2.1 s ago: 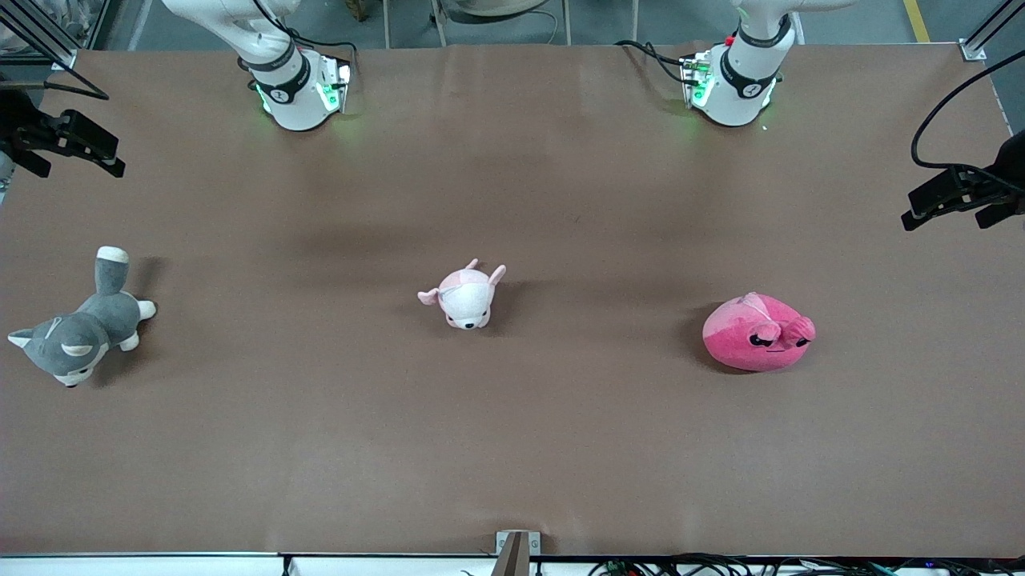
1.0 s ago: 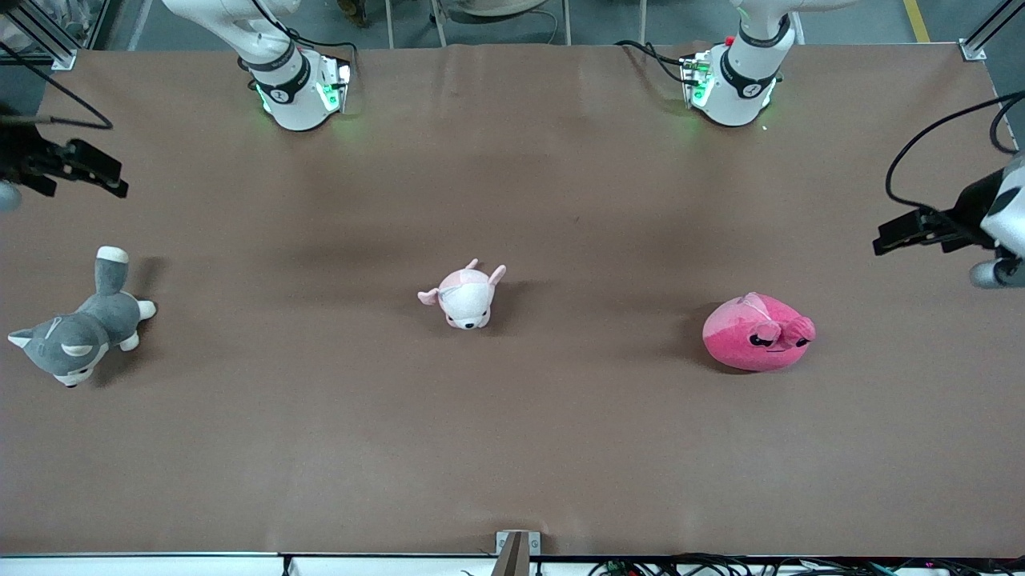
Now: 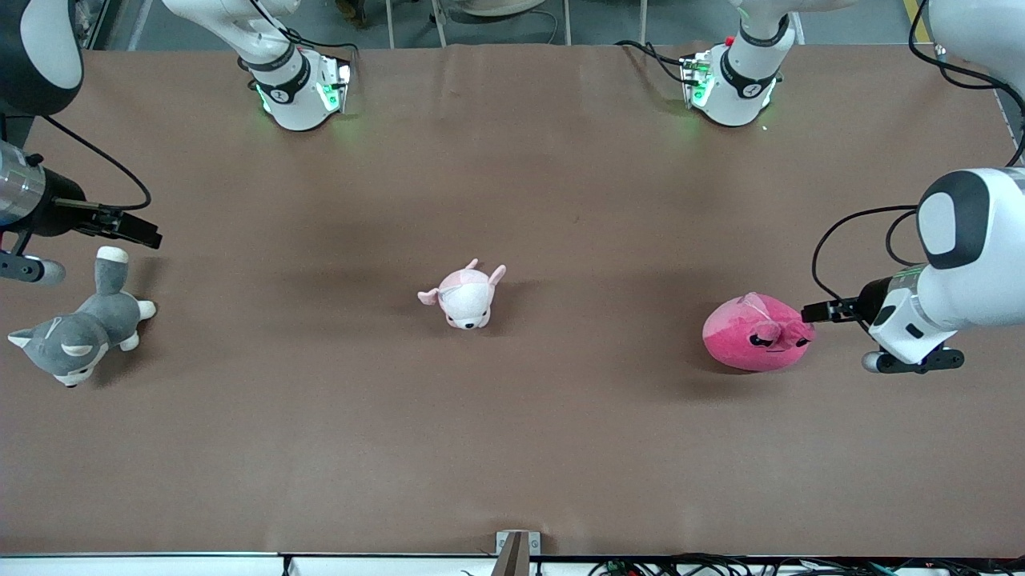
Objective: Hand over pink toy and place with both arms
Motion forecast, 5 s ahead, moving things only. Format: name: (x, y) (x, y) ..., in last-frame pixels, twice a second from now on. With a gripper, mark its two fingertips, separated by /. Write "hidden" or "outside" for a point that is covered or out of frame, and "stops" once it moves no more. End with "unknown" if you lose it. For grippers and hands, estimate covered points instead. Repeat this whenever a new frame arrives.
bright pink round plush toy: (758, 333) (757, 333) (755, 333) (749, 335) (726, 335) (633, 288) (538, 242) (523, 234) (501, 232) (461, 244) (421, 255)
robot's left gripper: (805, 316)/(850, 313) (794, 330)/(828, 326) (790, 339)/(814, 336) (787, 340)/(792, 339) (760, 323)/(765, 321) (653, 266)/(659, 265) (543, 204)/(548, 203) (520, 201)/(525, 200) (519, 201)/(525, 200) (519, 203)/(526, 201) (512, 206)/(550, 198)
robot's right gripper: (97, 230)/(155, 241) (112, 223)/(168, 240) (121, 220)/(174, 242) (154, 216)/(203, 246) (266, 216)/(303, 254) (370, 198)/(395, 242) (462, 188)/(479, 233) (478, 198)/(492, 235) (484, 207)/(492, 225) (482, 214)/(485, 221) (409, 234)/(412, 241)

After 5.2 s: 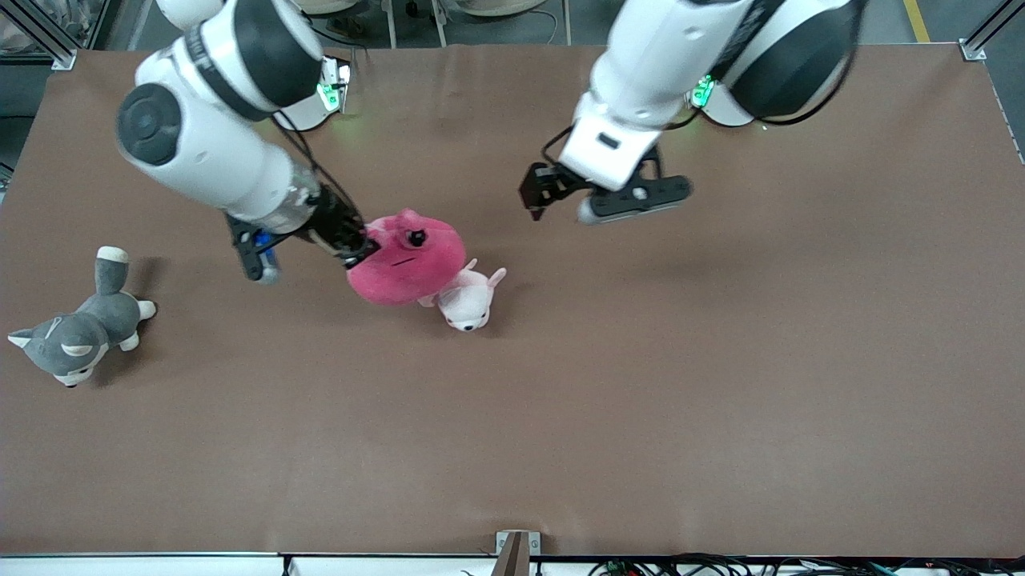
bright pink round plush toy: (407, 259) (330, 274) (316, 276) (307, 278) stops
robot's left gripper: (537, 213)/(589, 203) (708, 208)/(772, 200) (842, 179)/(912, 175) (886, 184)/(956, 180) (888, 204)/(960, 198) (894, 207)/(966, 201) stops
robot's right gripper: (370, 241)/(373, 248) (295, 257)/(298, 264) (287, 259)/(289, 264) (255, 255)/(268, 274) (141, 258)/(188, 273) (80, 265)/(139, 269) (54, 244)/(118, 246) (58, 221)/(122, 223) (57, 186)/(123, 186) (43, 175)/(110, 176) (43, 175)/(110, 176)

